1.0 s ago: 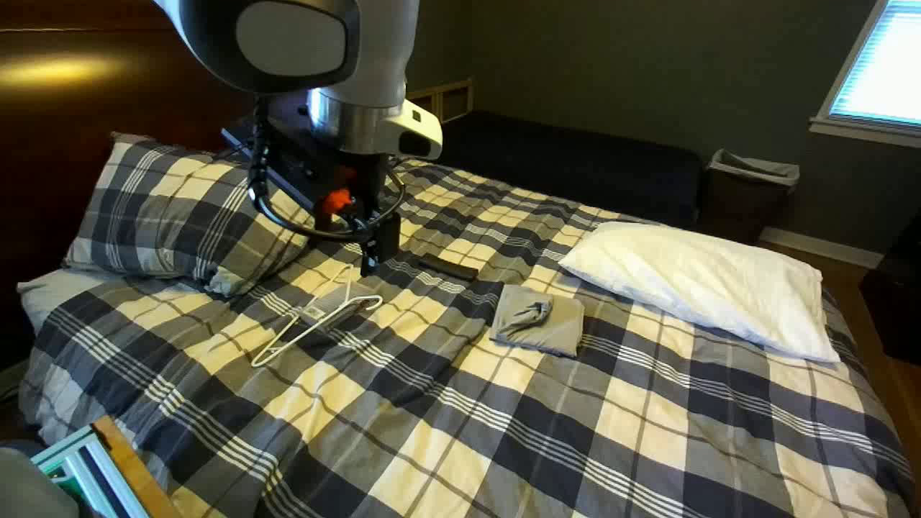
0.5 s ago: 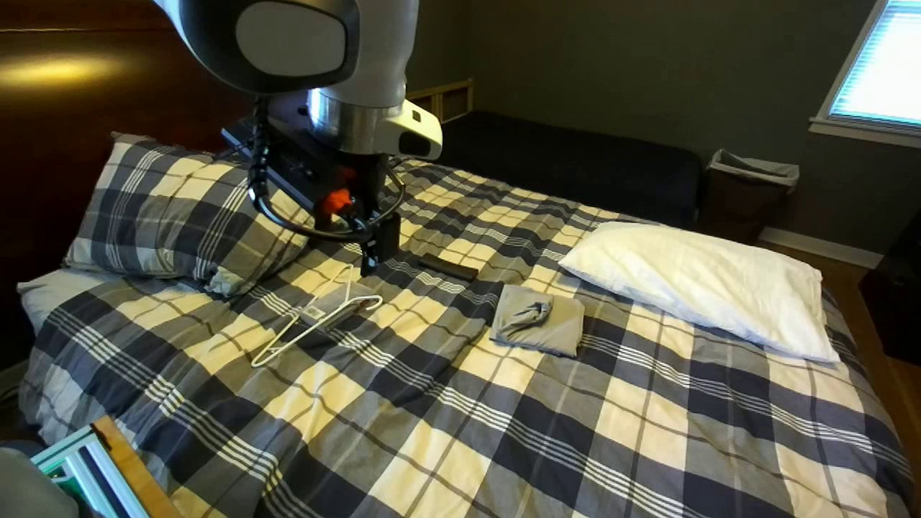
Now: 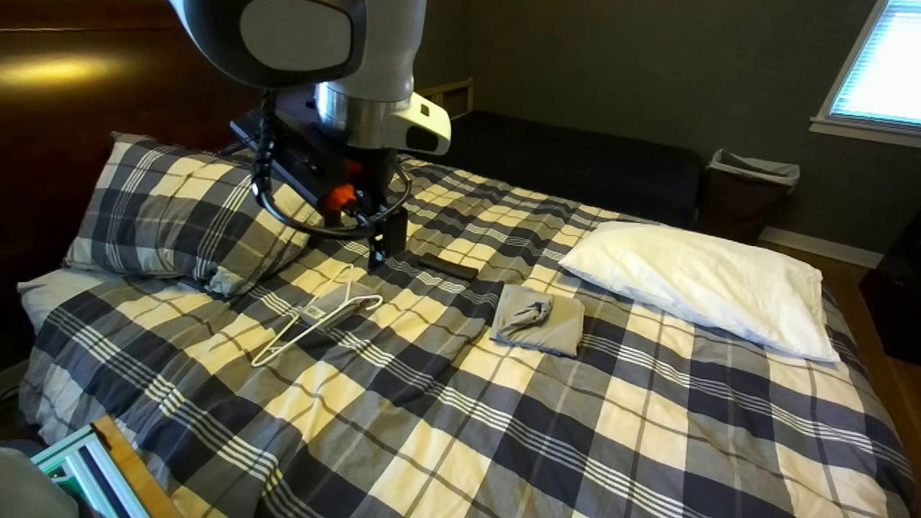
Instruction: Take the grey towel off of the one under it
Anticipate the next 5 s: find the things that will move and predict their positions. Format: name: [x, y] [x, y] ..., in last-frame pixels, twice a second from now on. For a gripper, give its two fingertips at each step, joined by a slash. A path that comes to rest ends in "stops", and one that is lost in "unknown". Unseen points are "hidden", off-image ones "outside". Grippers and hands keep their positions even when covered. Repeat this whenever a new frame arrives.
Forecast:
gripper: [376, 268]/[335, 231] [457, 230]/[421, 193] [488, 246]/[460, 215] [496, 249]/[470, 219] [518, 257]/[492, 238] [517, 290]/[493, 270] [528, 285]/[503, 266] [568, 285]/[541, 269] [565, 288]/[539, 271] [558, 300]/[532, 283] [557, 298]/[531, 281]

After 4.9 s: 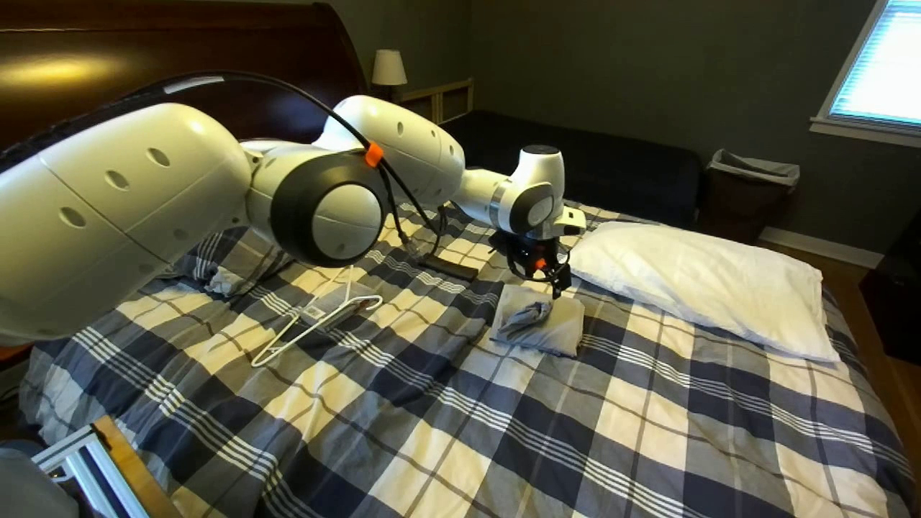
grey towel: [540, 318] [540, 318] [540, 318] [541, 318] [562, 315] [597, 316] [618, 323] [673, 358] [703, 381] [700, 419] [699, 422]
gripper: [557, 297]/[532, 280] [554, 310]/[529, 292] [551, 316]/[533, 302] [541, 312]/[537, 309] [567, 293]/[566, 292] [632, 294]/[631, 293] [649, 304]/[649, 303] [711, 333]/[711, 331] [745, 346]/[745, 344] [761, 367]/[764, 339] [707, 341]/[700, 301]

